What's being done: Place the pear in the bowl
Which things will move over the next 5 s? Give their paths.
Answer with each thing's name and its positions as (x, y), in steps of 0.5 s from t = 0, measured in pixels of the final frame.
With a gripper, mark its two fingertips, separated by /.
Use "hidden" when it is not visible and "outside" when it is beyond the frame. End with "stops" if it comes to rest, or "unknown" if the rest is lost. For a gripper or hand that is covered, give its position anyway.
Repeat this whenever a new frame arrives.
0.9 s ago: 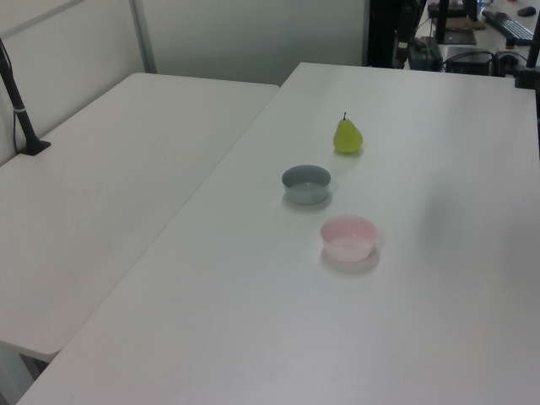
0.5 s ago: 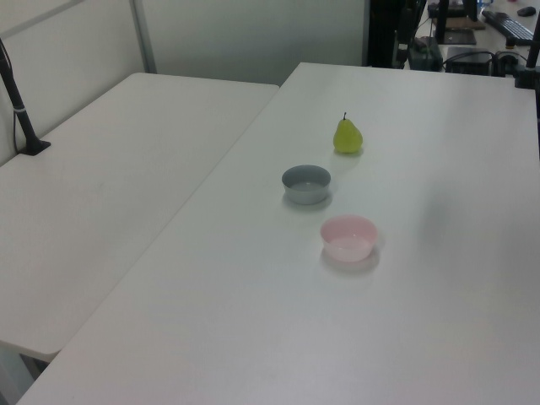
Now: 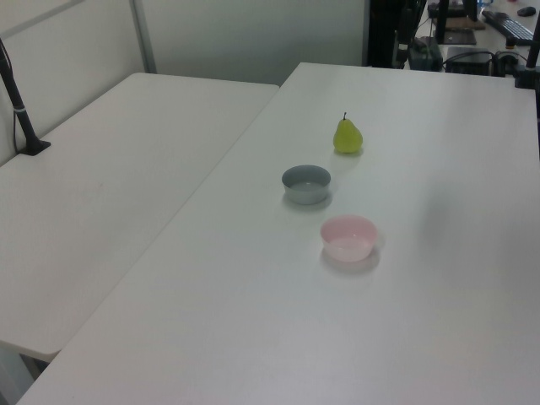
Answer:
green pear: (348, 137) (348, 137) (348, 137) (348, 137) (348, 137) (348, 137) (347, 137) (347, 125) (366, 83) (386, 54) (394, 70)
gripper: (408, 47)/(401, 61) (407, 47)/(413, 61) (388, 50)/(391, 67) (375, 73)/(368, 89) (362, 100)/(351, 117) (357, 119)/(346, 136) (352, 130)/(344, 143) (349, 123)/(342, 135) (368, 78)/(361, 88) (389, 47)/(383, 56) (396, 64)/(394, 74)

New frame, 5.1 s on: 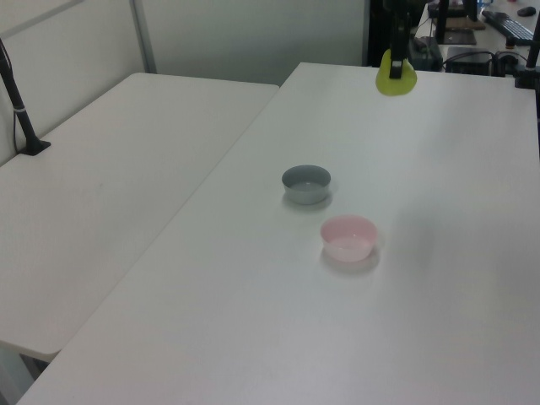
green pear: (396, 73) (381, 115) (368, 171) (350, 215) (349, 226) (352, 229) stops
gripper: (396, 70)/(395, 79) (383, 107)/(382, 117) (367, 164)/(367, 177) (351, 205)/(349, 222) (349, 216)/(347, 233) (349, 205)/(342, 232) (356, 169)/(346, 194) (379, 118)/(365, 142) (410, 79)/(392, 98) (420, 58)/(408, 72) (406, 50)/(399, 64)

